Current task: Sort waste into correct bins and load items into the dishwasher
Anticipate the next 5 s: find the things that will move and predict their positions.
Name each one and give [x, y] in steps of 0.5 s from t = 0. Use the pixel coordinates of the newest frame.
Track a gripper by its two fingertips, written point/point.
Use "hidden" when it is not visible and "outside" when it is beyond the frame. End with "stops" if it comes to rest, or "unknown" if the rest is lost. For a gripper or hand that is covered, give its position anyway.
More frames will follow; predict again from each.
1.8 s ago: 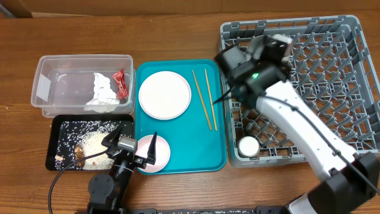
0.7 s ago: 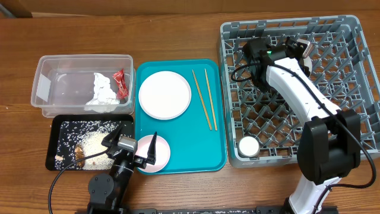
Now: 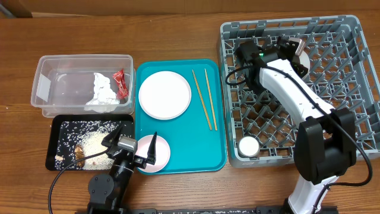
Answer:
grey bowl: [296, 63] [297, 63] [295, 64] [293, 66] [297, 67] [297, 67] [291, 68] hidden [267, 90] stops
robot's right gripper: [307, 72]/[307, 72] [308, 71]/[308, 71] [306, 74]/[306, 74] [294, 76]/[294, 76] [310, 73]/[310, 73] [302, 75]/[302, 75] [296, 77]/[298, 77] [274, 80]/[287, 82] [227, 74]/[243, 78] [175, 126]/[190, 125] [166, 152]/[178, 151]

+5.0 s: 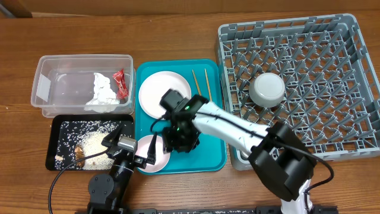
small pink bowl: [152, 153] [186, 119] [247, 75] [329, 50] [351, 70] [337, 78] [326, 87] [314, 95] [306, 99] stops
robot's right gripper: [166, 152]/[178, 151] [187, 147]/[188, 147] [269, 69]/[269, 69] [351, 61]/[352, 61] [355, 81]/[356, 81] [346, 87]/[346, 88] [332, 96]/[334, 97] [293, 80]/[309, 84] [239, 70]/[257, 73] [189, 93]/[203, 94] [188, 102]/[192, 103]

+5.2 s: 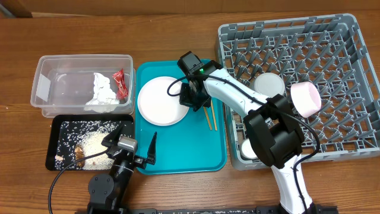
pale pink plate: [163, 101] [189, 77] [247, 38] [265, 36] [260, 46] [257, 50] stops
wooden chopstick: [202, 100] [202, 100] [202, 100] [202, 100] [202, 100] [202, 100] [202, 101] [203, 101] [204, 102] [219, 88] [234, 74]
robot's right gripper: [190, 104]/[190, 105] [219, 79]/[219, 79] [285, 47]/[286, 47] [283, 45]/[283, 45] [277, 50]/[279, 50] [255, 54]/[271, 52] [198, 80]/[213, 77] [193, 106]/[206, 102] [205, 105]/[205, 105] [199, 90]/[199, 90] [234, 68]/[234, 68]

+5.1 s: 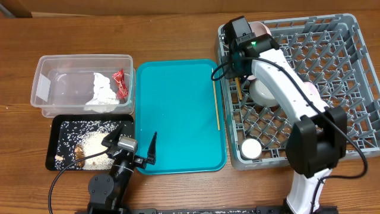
wooden chopstick: [236, 73] [232, 90] stops
wooden chopstick: [216, 99] [216, 99] [216, 99] [216, 99] [216, 99] [216, 99] [207, 105] [209, 75] [220, 80] [231, 89] hidden
robot's right gripper: [234, 71]/[237, 70] [201, 88]/[215, 83] [201, 95]/[212, 92] [208, 97]/[216, 95] [206, 102]/[211, 101] [208, 96]/[218, 94] [207, 102]/[207, 102] [206, 72]/[206, 72] [235, 73]/[237, 73] [210, 77]/[241, 66] [223, 131]/[255, 109]

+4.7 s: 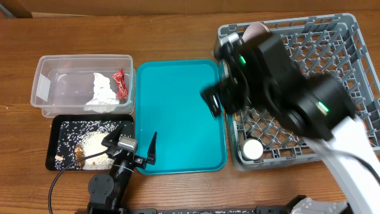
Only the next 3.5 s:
robot's right gripper: [204, 96]/[236, 78] [226, 131]/[258, 108] [264, 74]/[305, 59] [274, 111]/[309, 103] [268, 124]/[299, 117] stops

